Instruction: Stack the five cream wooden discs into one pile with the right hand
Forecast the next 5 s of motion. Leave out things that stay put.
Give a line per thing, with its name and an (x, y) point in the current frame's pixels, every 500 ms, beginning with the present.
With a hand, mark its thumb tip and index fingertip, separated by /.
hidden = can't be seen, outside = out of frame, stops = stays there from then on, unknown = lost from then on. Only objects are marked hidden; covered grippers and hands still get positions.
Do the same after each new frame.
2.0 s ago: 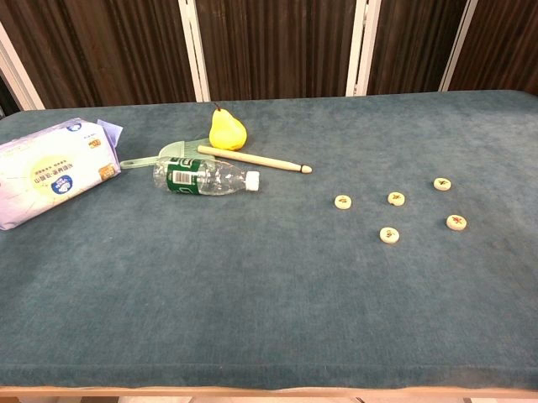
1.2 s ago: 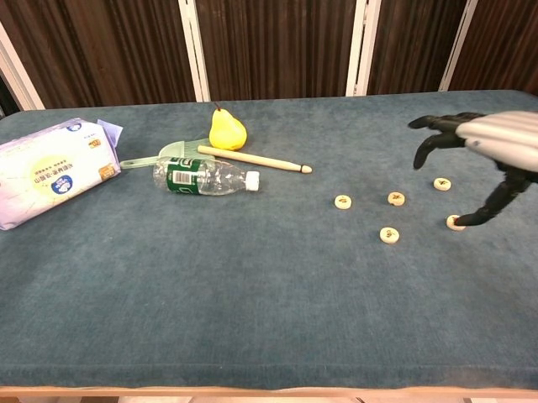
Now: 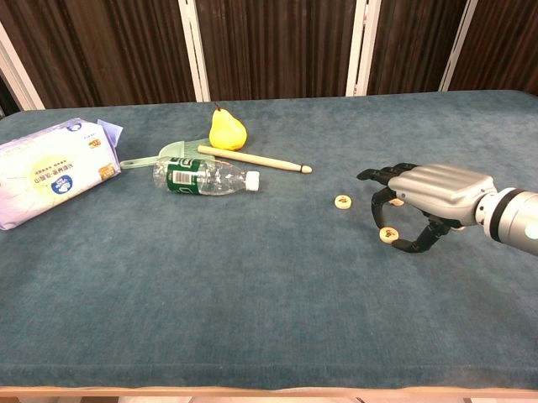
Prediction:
cream wooden disc: (389, 235) (389, 231) (457, 200) (465, 213) (459, 217) (457, 217) (456, 217) (456, 217) (456, 217) hidden hidden
cream wooden disc: (343, 202) (343, 202) (343, 202) (343, 202) (343, 202) (343, 202) (343, 202) (343, 202) (343, 202) (342, 202) (353, 196)
right robot hand: (393, 243)/(382, 228) (393, 239)/(382, 224) (461, 210)/(450, 193) (469, 222)/(458, 206) (463, 227)/(452, 211) (468, 219)/(445, 196) (439, 190)/(415, 164) (372, 193)/(355, 170) (348, 205)/(336, 189) (347, 209)/(339, 195) (359, 203)/(352, 189)

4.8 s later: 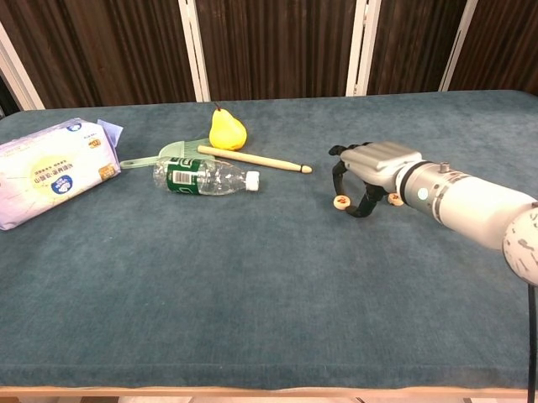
cream wooden disc: (341, 202) (372, 187) (424, 198) (465, 208) (460, 210) stops
right robot hand: (346, 209)/(340, 196) (377, 195)/(368, 180) (432, 206)/(421, 191) (474, 215)/(462, 200) (470, 217)/(456, 201) (474, 218)/(455, 200) (475, 222)/(453, 202) (474, 229)/(451, 209) (476, 228)/(452, 208) (460, 200)/(437, 178) (418, 191)/(402, 171)

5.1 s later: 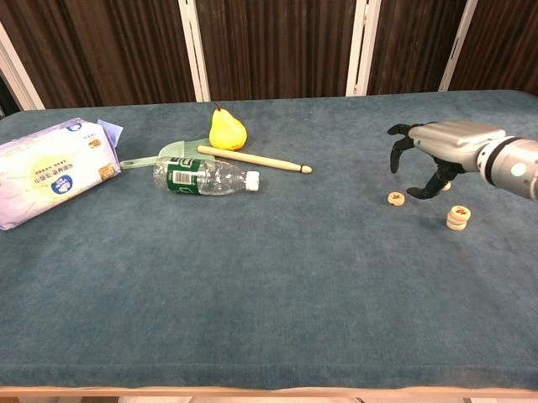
cream wooden disc: (396, 199) (396, 199) (396, 198) (394, 194) (433, 197) (473, 205) (465, 206) stops
right robot hand: (409, 191)/(394, 171) (402, 202)/(391, 187) (400, 206)/(391, 192) (397, 201)/(389, 187) (438, 205)/(426, 190) (478, 213)/(467, 198) (471, 214)/(459, 199) (471, 212)/(455, 196) (470, 214)/(449, 195) (463, 224)/(440, 204) (470, 230)/(447, 211)

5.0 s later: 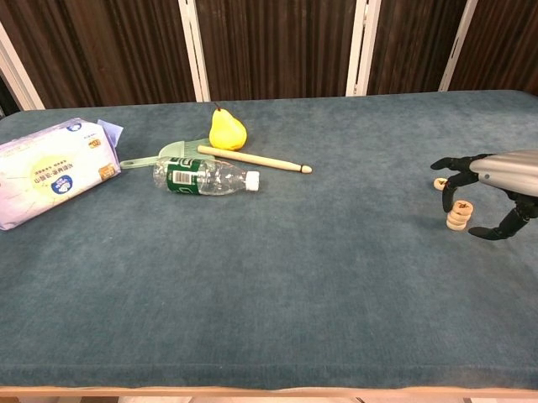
cream wooden disc: (442, 184) (442, 184) (442, 184) (442, 184) (442, 184) (443, 185) (441, 183) (433, 178) (455, 191) (464, 198) (466, 200)
right robot hand: (470, 230)/(447, 211) (462, 207)/(437, 180) (461, 160)/(444, 140) (449, 179)/(436, 162) (445, 189)/(435, 175) (444, 192)/(437, 180) (439, 190)/(434, 178) (433, 185)/(425, 172) (457, 199)/(446, 185) (466, 206)/(454, 192) (467, 209)/(456, 194)

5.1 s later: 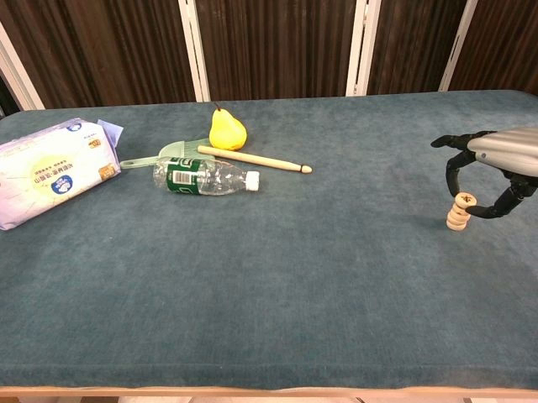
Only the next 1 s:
robot's right hand: (450, 176) (452, 179) (480, 135)

